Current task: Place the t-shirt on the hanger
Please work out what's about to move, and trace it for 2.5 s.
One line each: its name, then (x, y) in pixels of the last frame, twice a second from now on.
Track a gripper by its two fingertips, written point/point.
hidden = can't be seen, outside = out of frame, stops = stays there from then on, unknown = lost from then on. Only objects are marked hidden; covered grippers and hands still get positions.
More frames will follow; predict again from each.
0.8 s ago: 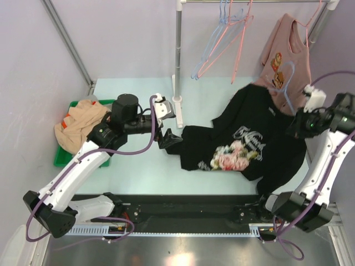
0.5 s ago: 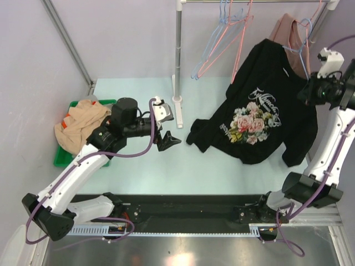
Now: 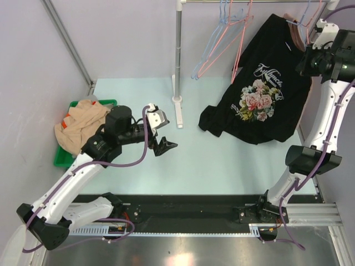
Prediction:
light blue hanger: (295, 28) (288, 26) (283, 29) stops
robot's left gripper: (170, 123)/(178, 144) (166, 126)/(174, 147) (154, 122)/(166, 137) (129, 107)/(145, 114) (114, 118)/(132, 122) (114, 133)/(132, 135)
robot's right gripper: (298, 68)/(298, 68) (290, 63)/(290, 63) (288, 65)/(295, 65) (290, 52)/(317, 48) (232, 122)/(246, 116) (232, 124)/(246, 120)

